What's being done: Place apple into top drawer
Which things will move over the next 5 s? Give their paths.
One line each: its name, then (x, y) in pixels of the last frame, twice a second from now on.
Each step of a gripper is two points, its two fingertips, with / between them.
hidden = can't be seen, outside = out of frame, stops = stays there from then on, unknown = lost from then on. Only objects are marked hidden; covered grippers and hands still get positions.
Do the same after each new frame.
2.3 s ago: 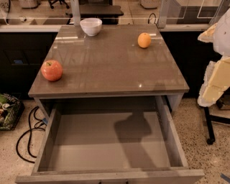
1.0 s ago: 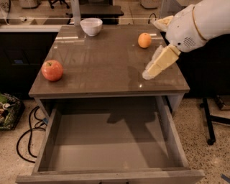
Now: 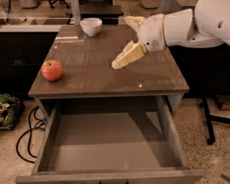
red apple: (52, 70) (52, 70) (52, 70) (52, 70) (52, 70) (52, 70) (52, 70) (51, 70) (50, 71) (48, 72) (46, 73)
robot gripper: (114, 66)/(126, 19) (103, 69)/(114, 25) (90, 72)/(100, 31) (76, 77)/(86, 38) (62, 84)/(73, 47) (54, 87)/(66, 52) (47, 88)/(61, 54) (43, 86)/(57, 56) (41, 82)/(52, 59) (39, 79)/(48, 61) (38, 80)/(46, 63)

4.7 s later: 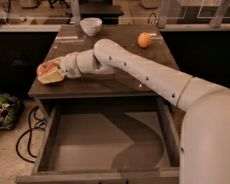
red apple: (47, 72) (47, 73) (47, 72) (53, 70) (63, 75) (75, 87) (88, 105) (88, 110) (89, 122) (88, 131) (84, 135)
robot gripper: (39, 79)/(47, 61) (38, 80)/(46, 62) (39, 79)/(47, 61) (45, 79)/(52, 58) (54, 86)/(61, 63) (67, 99)/(73, 75) (80, 116)/(86, 92) (80, 121)/(86, 98) (80, 132)/(87, 110) (80, 142)/(86, 120) (77, 145)/(83, 124)

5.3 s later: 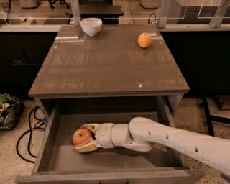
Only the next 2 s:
robot gripper: (75, 148)/(81, 127) (75, 148)/(80, 128) (74, 148)/(79, 129) (73, 151)/(81, 126) (73, 161)/(87, 119)

